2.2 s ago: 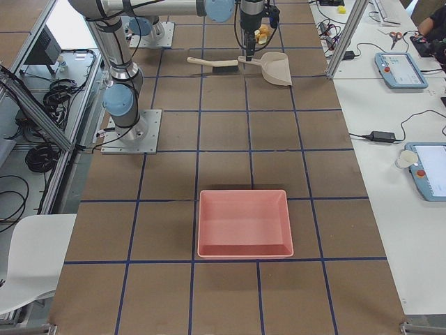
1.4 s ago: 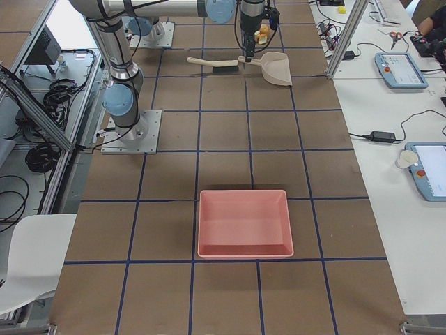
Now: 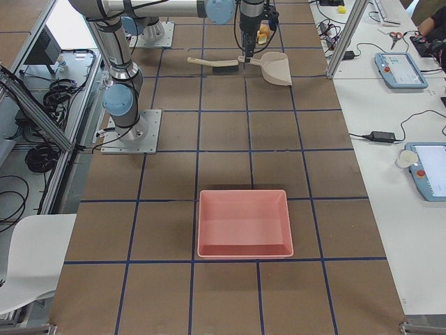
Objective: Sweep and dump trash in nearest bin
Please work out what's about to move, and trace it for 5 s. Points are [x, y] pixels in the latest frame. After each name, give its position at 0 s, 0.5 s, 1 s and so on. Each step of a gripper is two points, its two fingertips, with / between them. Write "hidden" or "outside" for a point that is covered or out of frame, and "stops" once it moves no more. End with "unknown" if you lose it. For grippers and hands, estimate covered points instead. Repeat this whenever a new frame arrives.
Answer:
beige dustpan: [273, 68] [273, 68] [273, 68] [273, 68] [274, 67] [274, 67] [275, 55] [276, 33] [269, 24] [263, 14] [259, 8]
robot's left gripper: [254, 40]/[253, 50] [251, 52]/[250, 61] [248, 56]/[246, 65] [247, 58]/[245, 66] [246, 60]/[245, 66] [247, 60]/[247, 63] [249, 45]/[249, 48] [248, 16]/[247, 19] outside outside outside
robot's right gripper: [246, 47]/[248, 62] [246, 47]/[248, 61] [246, 47]/[248, 61] [246, 47]/[247, 61] [246, 47]/[247, 61] [246, 47]/[247, 61] [245, 47]/[247, 61] [240, 46]/[242, 60] [225, 41]/[227, 53] [210, 36]/[211, 48] [203, 47]/[203, 58]

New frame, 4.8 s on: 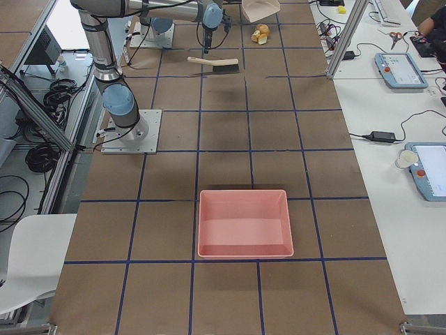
beige hand brush with black bristles: [217, 65] [217, 65] [217, 64] [217, 63] [220, 61] [233, 55] [244, 51] [253, 46] [257, 41] [259, 36] [260, 30]
beige dustpan: [259, 8] [258, 9] [256, 11] [254, 14] [252, 16] stops
robot's left gripper: outside outside outside outside outside [249, 0]/[245, 0] stops
robot's right gripper: [206, 42]/[206, 53] [200, 53]/[201, 63] [197, 56]/[199, 64] [194, 59]/[196, 66] [197, 61]/[198, 64] [209, 56]/[210, 58] [225, 49]/[225, 51] [234, 42]/[233, 44] [241, 41]/[240, 43] [244, 40]/[244, 42] [241, 34]/[243, 37]

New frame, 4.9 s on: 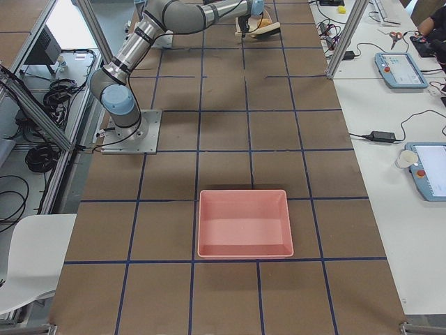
beige hand brush with black bristles: [261, 31] [257, 27] [253, 22] [250, 18] [249, 23] [248, 28] [249, 25] [254, 25] [253, 31] [242, 43] [230, 56]
orange-brown bread roll: [264, 24] [261, 21] [259, 19] [256, 16] [255, 16] [255, 16] [255, 16] [255, 15] [255, 15] hidden hidden
golden pastry piece: [254, 30] [251, 28] [249, 26] [246, 24] [247, 23] [247, 23] [247, 21] [247, 19] [247, 18] hidden hidden
pale yellow sponge piece: [259, 33] [256, 33] [253, 32] [250, 31] [251, 29] [252, 26] [253, 23] [254, 21] [254, 20] hidden hidden
robot's left gripper: [249, 1]/[245, 2] [248, 2]/[244, 2] [247, 4]/[243, 4] [247, 4]/[243, 4] [247, 4]/[243, 4] [247, 4]/[243, 4] [247, 5]/[243, 5] [246, 7]/[242, 7] [244, 4]/[240, 5] outside outside
robot's right gripper: [242, 35]/[243, 38] [233, 25]/[235, 28] [231, 15]/[232, 18] [226, 20]/[226, 22] [221, 28]/[220, 31] [227, 27]/[227, 30] [229, 23]/[230, 27] [233, 25]/[233, 28] [233, 27]/[233, 30] [211, 51]/[211, 54] [201, 57]/[201, 60]

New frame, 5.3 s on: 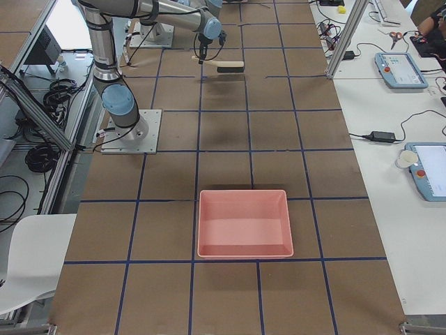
beige dustpan: hidden hidden hidden hidden hidden hidden hidden [275, 2] [276, 20] [279, 40] [279, 53]
robot's left gripper: outside outside outside outside outside outside outside outside [251, 2]/[249, 4] [254, 27]/[253, 31] [251, 47]/[250, 50]
robot's right gripper: [200, 61]/[200, 64] [199, 64]/[199, 67] [199, 64]/[199, 70] [201, 61]/[202, 70] [215, 52]/[217, 61] [222, 48]/[226, 60] [229, 44]/[233, 58] [236, 42]/[240, 56] stops

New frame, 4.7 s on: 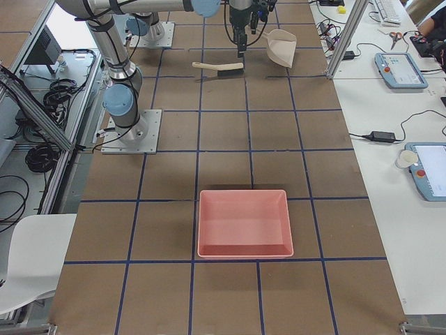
beige dustpan: [279, 47] [279, 56] [278, 66] [275, 69] [272, 72] stops
robot's left gripper: [254, 36]/[253, 39] [251, 50]/[250, 53] [250, 55]/[249, 58] [250, 51]/[248, 57] [250, 30]/[248, 39] [243, 2]/[242, 10] outside outside outside stops

